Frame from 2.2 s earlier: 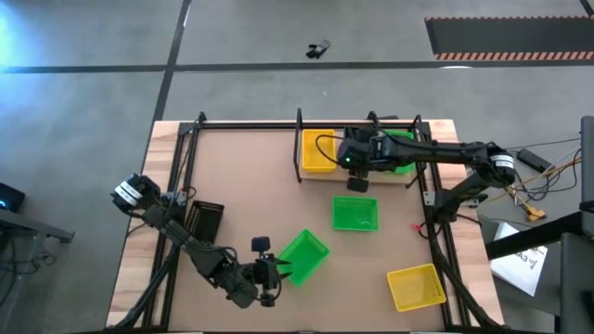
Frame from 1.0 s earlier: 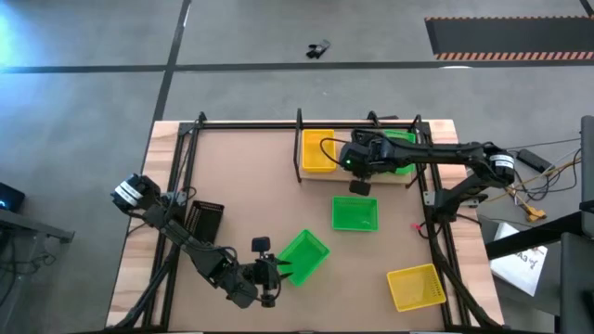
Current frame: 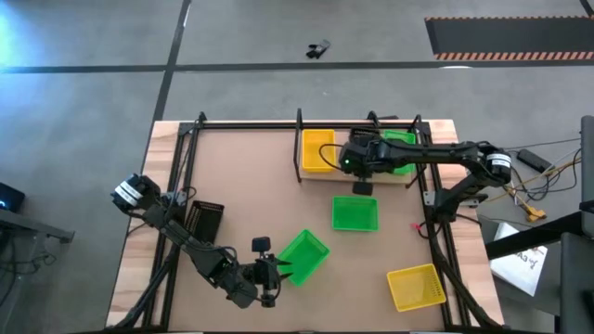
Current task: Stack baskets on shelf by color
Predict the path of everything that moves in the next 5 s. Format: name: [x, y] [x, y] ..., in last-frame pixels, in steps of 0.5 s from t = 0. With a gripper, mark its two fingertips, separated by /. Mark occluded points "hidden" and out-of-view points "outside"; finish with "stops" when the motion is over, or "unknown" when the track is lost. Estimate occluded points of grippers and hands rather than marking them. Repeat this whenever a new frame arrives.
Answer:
green plastic basket: [355, 213] [355, 213] [355, 213] [355, 213] [355, 213] [356, 210] [359, 166] [390, 143] [397, 144] [397, 147] [396, 148]
robot's right gripper: [356, 166]/[356, 165] [353, 169]/[353, 168] [352, 173]/[352, 167] [362, 209]/[359, 202] [383, 220]/[376, 213] [373, 223]/[371, 220] [363, 201]/[363, 201] [393, 156]/[393, 155] [398, 161]/[398, 161] [397, 166]/[398, 161] [393, 171]/[394, 163]

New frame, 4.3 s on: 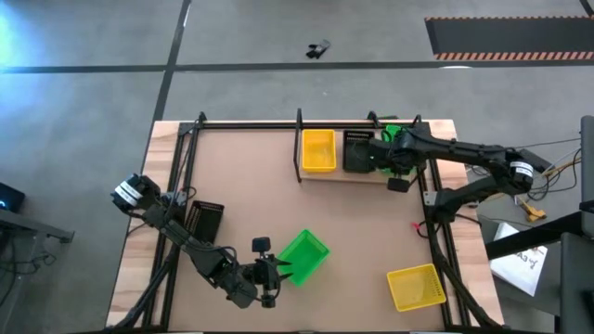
yellow plastic basket: [416, 287] [416, 287] [416, 287] [416, 287] [416, 287] [416, 287] [415, 286] [414, 285] [362, 253] [320, 153] [318, 145]
robot's right gripper: [398, 164]/[398, 163] [395, 172]/[396, 163] [392, 171]/[391, 167] [390, 170]/[390, 169] [389, 169]/[391, 162] [379, 225]/[380, 222] [396, 284]/[400, 277] [391, 302]/[397, 293] [357, 279]/[357, 279] [319, 178]/[319, 178] [317, 161]/[317, 161]

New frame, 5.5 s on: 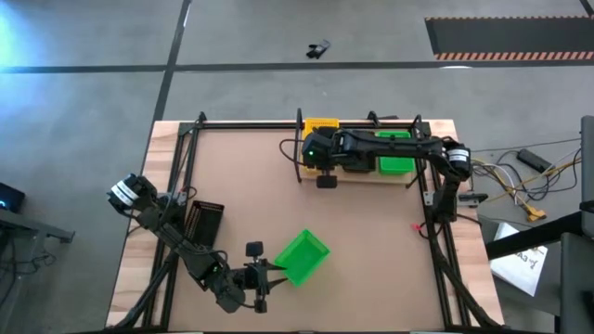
green plastic basket: [302, 257] [302, 257] [302, 257] [302, 258] [302, 263] [303, 268] [311, 275] [317, 278] [332, 255] [361, 203] [389, 150]
robot's left gripper: [287, 270]/[288, 277] [287, 270]/[288, 277] [283, 278]/[284, 286] [286, 288]/[284, 296] [292, 270]/[287, 282] [296, 288]/[296, 289] [300, 299]/[300, 299] [302, 297]/[302, 298] [317, 280]/[310, 287] [297, 233]/[299, 247] [292, 239]/[295, 253]
robot's right gripper: [318, 158]/[318, 157] [318, 164]/[319, 154] [316, 216]/[316, 211] [356, 288]/[356, 286] [376, 303]/[376, 300] [355, 277]/[353, 269] [345, 264]/[337, 261] [336, 265]/[331, 266] [341, 281]/[341, 281] [368, 240]/[368, 240] [382, 164]/[382, 164]

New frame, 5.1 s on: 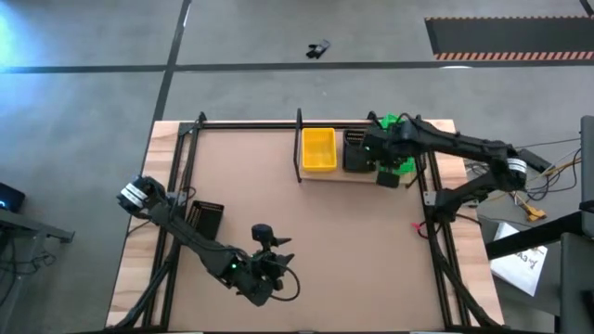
black plastic basket: [202, 225] [202, 225] [202, 225] [202, 225] [202, 225] [202, 225] [206, 226] [223, 232] [272, 229] [338, 185] [362, 157]
robot's left gripper: [291, 239]/[294, 253] [292, 241]/[295, 255] [292, 242]/[295, 256] [292, 243]/[295, 257] [292, 244]/[295, 258] [256, 263]/[254, 279] [206, 255]/[206, 265] [213, 253]/[212, 256] [272, 264]/[272, 264] [348, 208]/[348, 208] [371, 165]/[371, 165]
robot's right gripper: [385, 160]/[385, 160] [391, 163]/[391, 163] [393, 164]/[393, 158] [388, 159]/[391, 151] [392, 161]/[393, 159] [360, 201]/[360, 201] [358, 250]/[358, 250] [352, 266]/[352, 266] [353, 267]/[353, 267] [372, 284]/[372, 284] [370, 291]/[370, 291]

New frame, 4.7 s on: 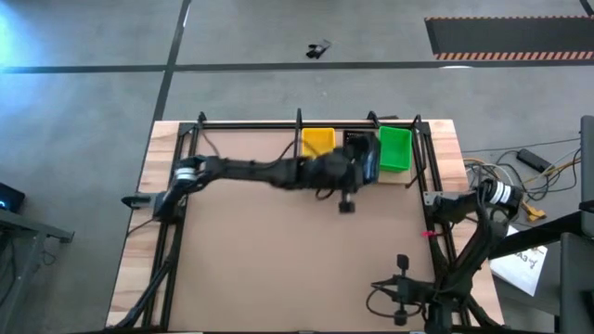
robot's left gripper: [367, 181]/[367, 181] [368, 160]/[368, 160] [365, 159]/[365, 159] [365, 157]/[365, 160] [357, 156]/[358, 165] [358, 160]/[359, 164] [356, 162]/[356, 166] [360, 164]/[360, 166] [356, 162]/[356, 164] [365, 160]/[365, 162] [326, 188]/[326, 189]
robot's right gripper: [373, 286]/[373, 286] [370, 296]/[370, 295] [369, 297]/[369, 297] [369, 297]/[369, 297] [369, 296]/[369, 296] [369, 296]/[369, 296] [369, 296]/[369, 296] [369, 296]/[369, 296] [369, 295]/[369, 295] [369, 295]/[369, 295] [363, 269]/[363, 269]

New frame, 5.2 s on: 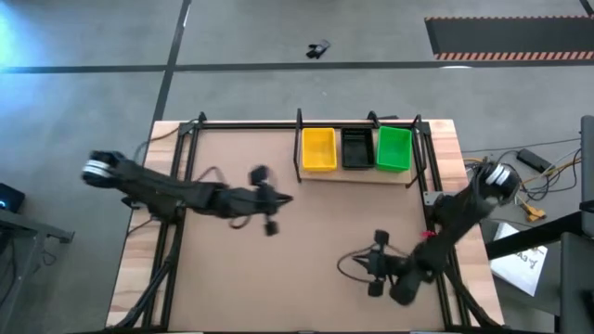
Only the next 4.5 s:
robot's left gripper: [297, 195]/[297, 195] [244, 181]/[244, 181] [225, 177]/[225, 177] [232, 184]/[232, 184] [235, 189]/[235, 189] [235, 189]/[235, 189] [236, 190]/[236, 190] stops
robot's right gripper: [353, 259]/[353, 259] [358, 214]/[358, 214] [373, 204]/[373, 204] [375, 207]/[375, 207] [376, 207]/[376, 207] [374, 194]/[374, 194] stops

